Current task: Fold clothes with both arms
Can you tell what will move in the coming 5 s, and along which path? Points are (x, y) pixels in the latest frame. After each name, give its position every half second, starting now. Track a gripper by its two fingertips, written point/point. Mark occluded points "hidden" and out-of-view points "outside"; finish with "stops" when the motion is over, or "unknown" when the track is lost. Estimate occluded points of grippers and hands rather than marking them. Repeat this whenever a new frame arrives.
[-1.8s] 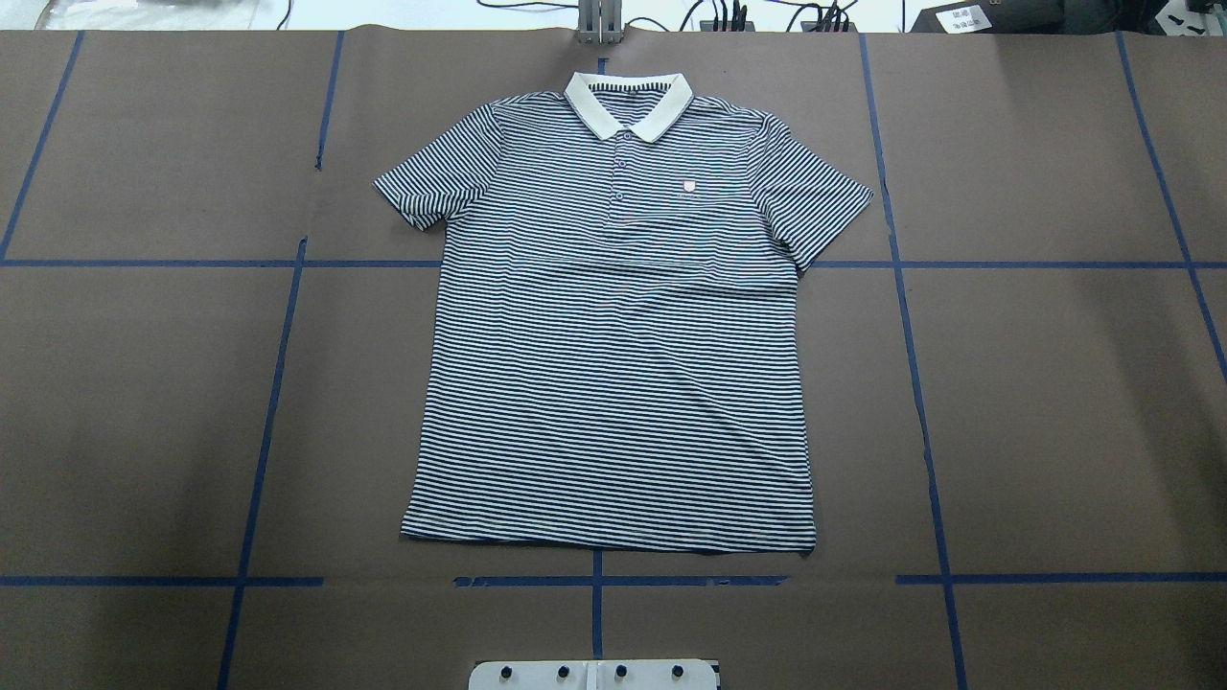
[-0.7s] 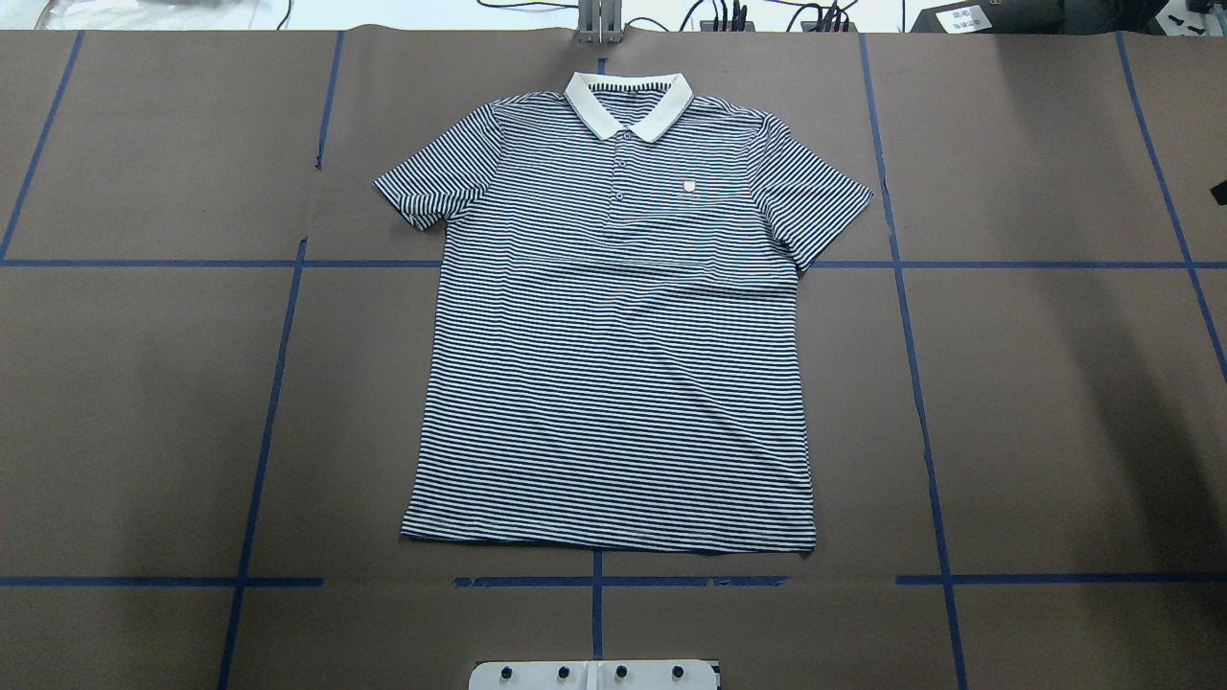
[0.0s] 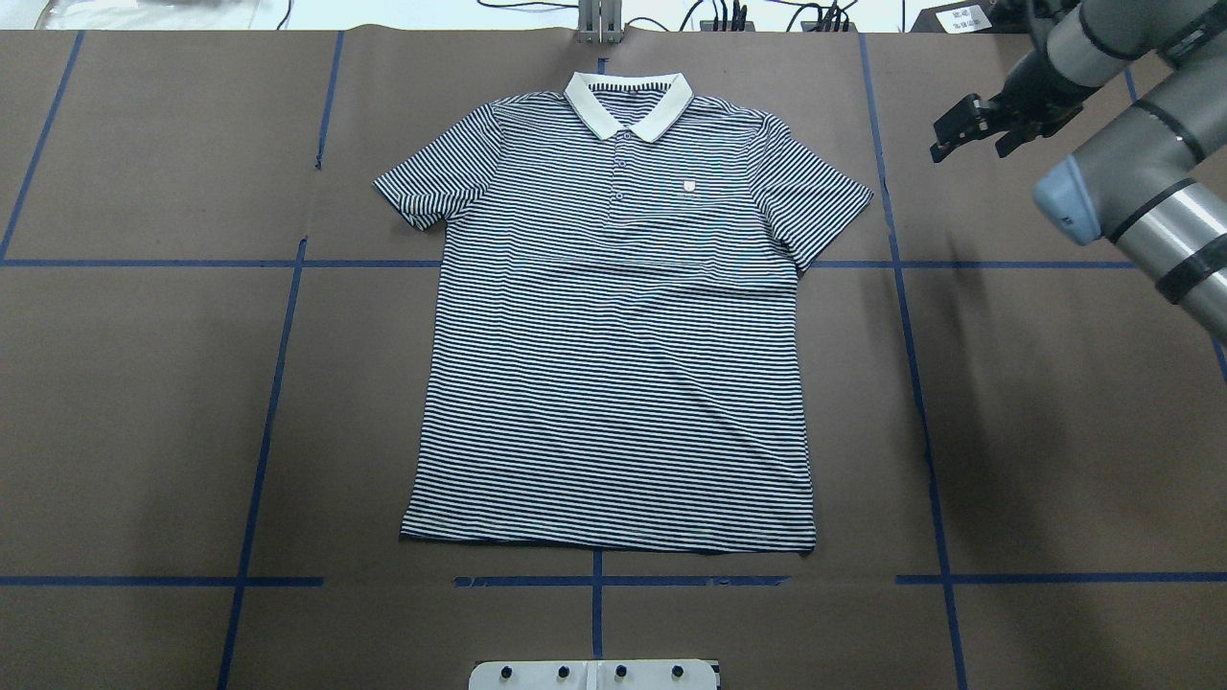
robot's left gripper: outside outside outside outside outside outside outside outside outside (151, 123)/(223, 126) (297, 159)/(364, 150)
robot's right gripper: (936, 159)/(996, 154) (834, 185)/(895, 181) (826, 199)/(886, 194) (832, 200)/(881, 196) (850, 198)/(852, 197) (810, 181)/(811, 181) (714, 182)/(715, 182) (676, 168)/(676, 168) (671, 164)/(684, 162) (683, 162)/(745, 161) (787, 170)/(859, 172)

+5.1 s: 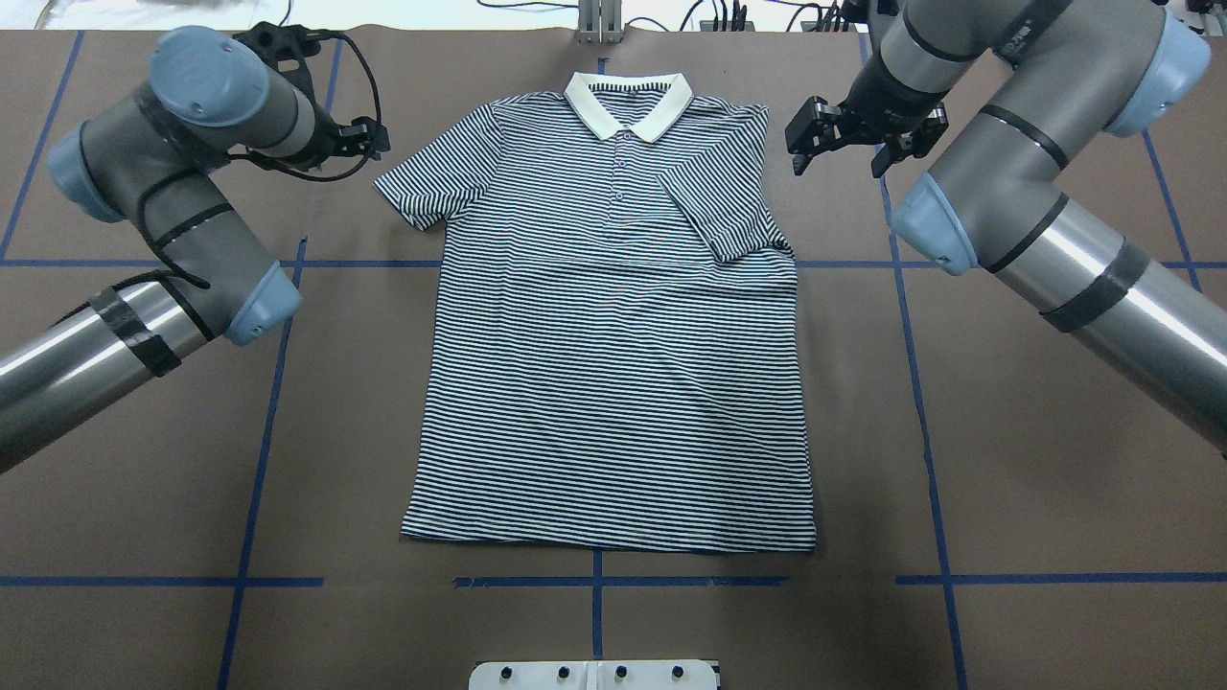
robot's left gripper: (306, 164)/(373, 155) (343, 186)/(406, 177) (352, 188)/(408, 180) (364, 185)/(406, 179) (392, 179)/(393, 179) (425, 153)/(426, 152) (471, 142)/(473, 142) (533, 159)/(535, 158) (540, 157)/(563, 149) (509, 187)/(574, 169) (396, 240)/(473, 227)
robot's right gripper: (795, 170)/(867, 172) (813, 171)/(884, 173) (812, 170)/(884, 172) (813, 171)/(885, 172) (816, 173)/(888, 175) (821, 176)/(893, 178) (827, 180)/(898, 182) (833, 185)/(902, 187) (833, 186)/(903, 188) (849, 213)/(921, 219) (822, 333)/(893, 346)

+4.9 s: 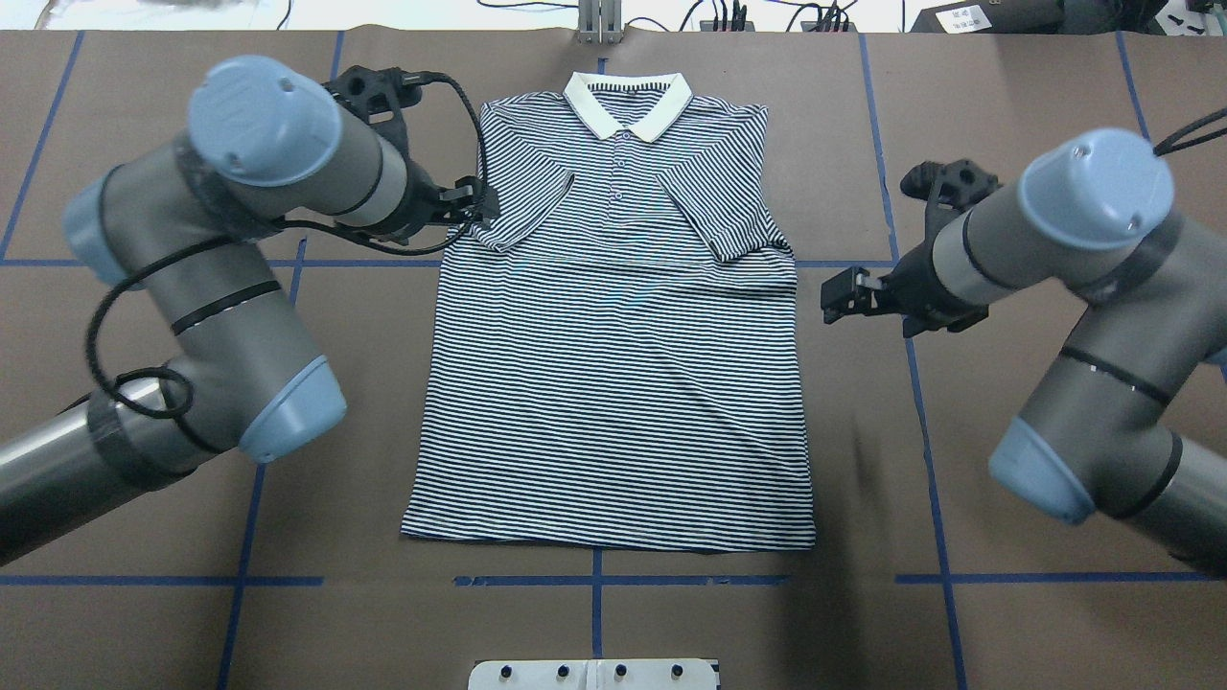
robot's left gripper: (412, 234)/(487, 220) (366, 252)/(447, 240) (369, 251)/(450, 239) (366, 251)/(449, 239) (365, 252)/(447, 239) (364, 251)/(446, 239) (362, 253)/(444, 241) (362, 256)/(444, 244) (372, 387)/(451, 362) (366, 511)/(440, 480) (371, 545)/(443, 514)
robot's right gripper: (829, 315)/(902, 327) (799, 447)/(869, 459) (782, 515)/(853, 526) (773, 524)/(841, 534) (770, 525)/(828, 532) (777, 524)/(824, 530) (784, 522)/(811, 526) (796, 517)/(798, 518) (792, 500)/(793, 500) (784, 494)/(786, 494) (781, 494)/(783, 495)

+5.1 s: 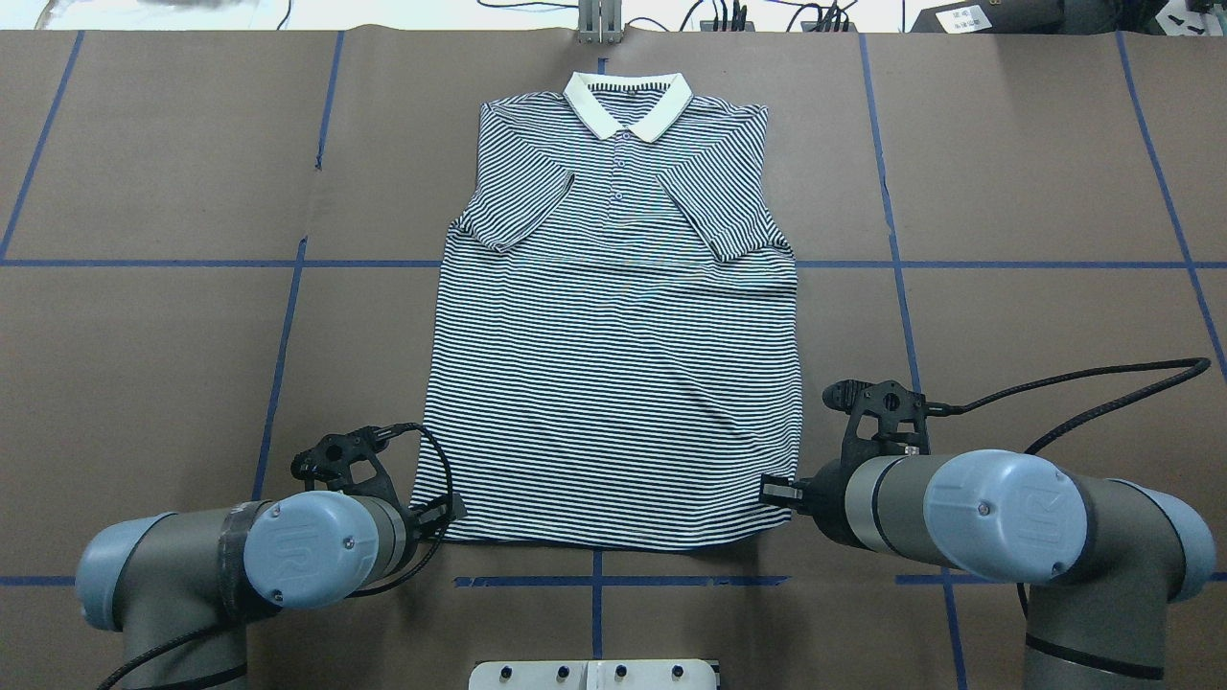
striped polo shirt: (613, 324) (613, 324) (613, 324) (613, 324) (611, 351) (609, 391) (609, 387) (608, 326) (604, 290) (604, 267) (606, 264)
robot's left gripper: (372, 546)/(443, 515) (376, 541)/(441, 513) (401, 525)/(433, 511) (425, 514)/(426, 513) (409, 530)/(411, 529) (398, 599)/(399, 599) (400, 559)/(401, 558) (374, 384)/(375, 384) (394, 249)/(395, 249) (404, 185)/(405, 184) (402, 187)/(403, 187)
robot's right gripper: (781, 494)/(783, 495) (781, 494)/(783, 494) (783, 493)/(784, 494) (786, 494)/(788, 494) (789, 514)/(791, 514) (799, 593)/(801, 593) (806, 523)/(808, 524) (817, 344)/(818, 345) (787, 214)/(788, 214) (772, 153)/(773, 153) (790, 153)/(792, 153)

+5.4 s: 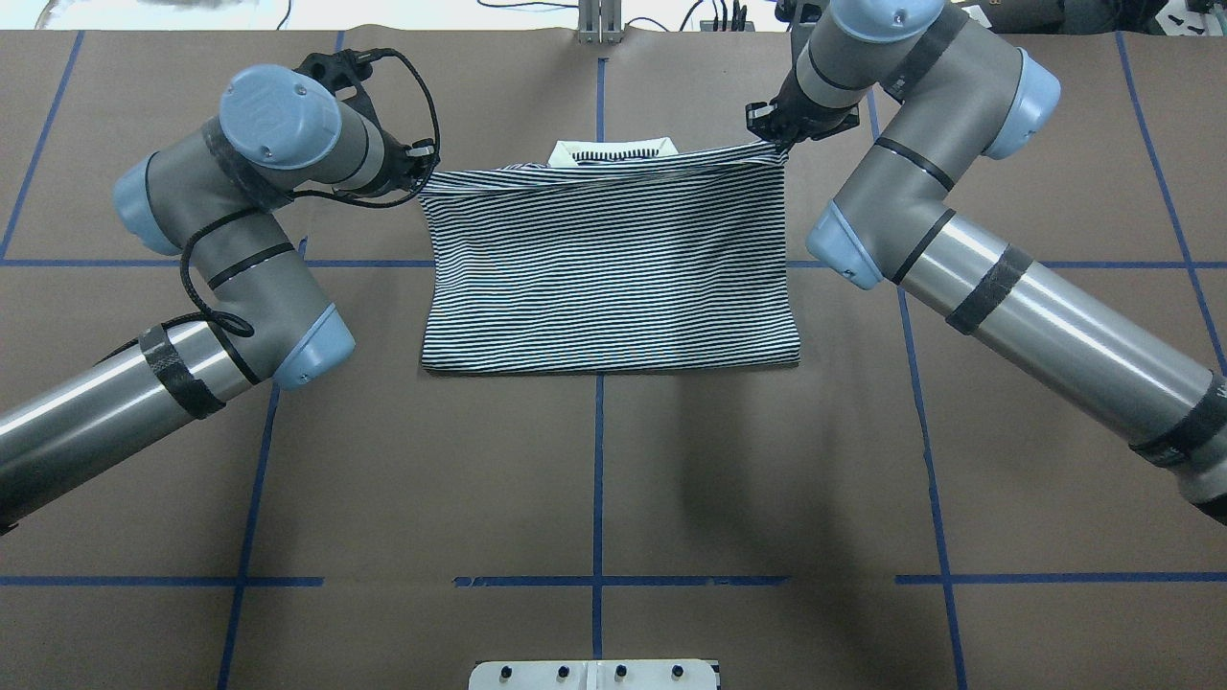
striped polo shirt: (608, 263) (608, 264) (608, 266) (608, 266) (608, 266) (608, 266) (615, 273) (636, 289) (656, 306) (699, 379) (726, 429)
robot's left gripper: (409, 182)/(411, 182) (419, 177)/(426, 174) (399, 182)/(447, 164) (394, 182)/(459, 157) (397, 181)/(462, 157) (398, 182)/(463, 157) (397, 182)/(462, 157) (395, 184)/(460, 159) (395, 183)/(460, 158) (400, 186)/(465, 162) (426, 229)/(493, 205)
robot's right gripper: (779, 146)/(781, 146) (769, 145)/(771, 145) (751, 151)/(794, 150) (755, 233)/(822, 234) (756, 315)/(822, 315) (756, 331)/(817, 330) (771, 338)/(797, 337) (783, 342)/(784, 342) (827, 398)/(827, 398) (863, 551)/(863, 551) (839, 614)/(862, 614)

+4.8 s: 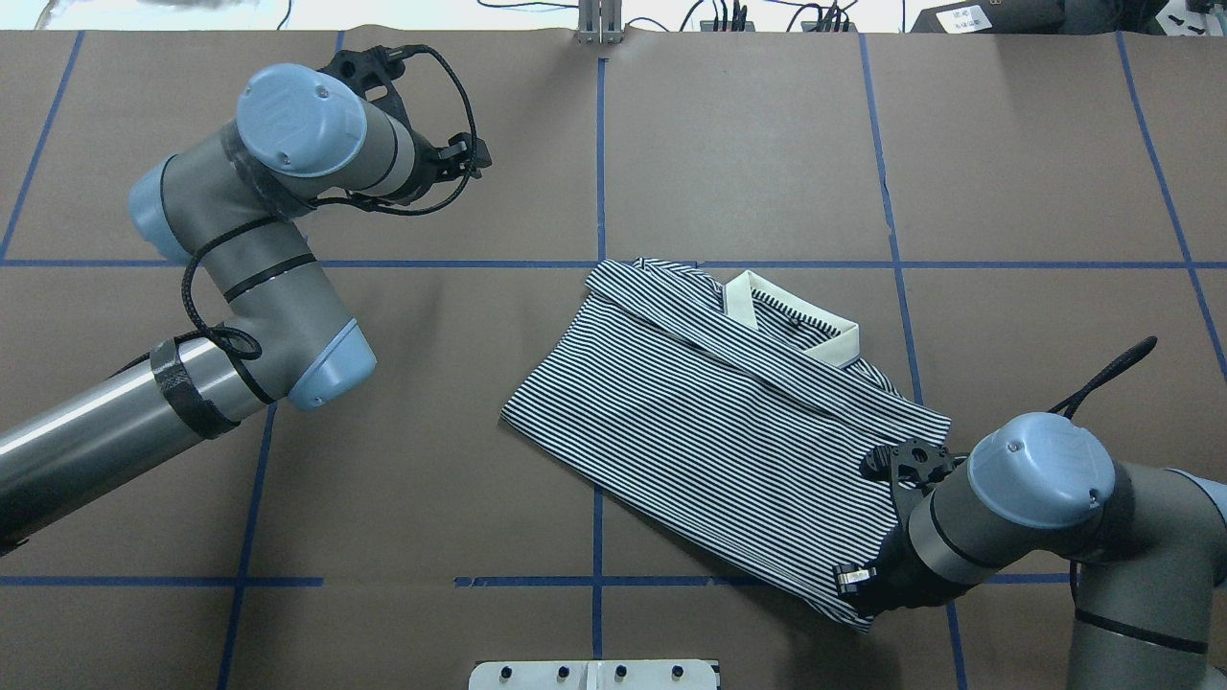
striped polo shirt: (727, 427) (724, 432) (723, 435) (723, 435) (723, 435) (724, 435) (692, 415) (641, 383) (596, 353) (591, 335) (586, 317)
robot's left gripper: (410, 198)/(476, 174) (463, 317)/(527, 286) (487, 402)/(545, 364) (488, 411)/(544, 375) (504, 420)/(542, 395) (527, 411)/(529, 410) (499, 366)/(501, 365) (452, 259)/(454, 259) (476, 173)/(477, 172) (509, 138)/(512, 137) (477, 122)/(522, 113)
robot's right gripper: (859, 607)/(861, 607) (798, 564)/(853, 567) (774, 490)/(850, 500) (774, 482)/(850, 492) (774, 481)/(850, 492) (774, 481)/(850, 491) (776, 475)/(852, 487) (767, 455)/(842, 467) (749, 433)/(823, 445) (747, 426)/(822, 437) (729, 404)/(803, 415)

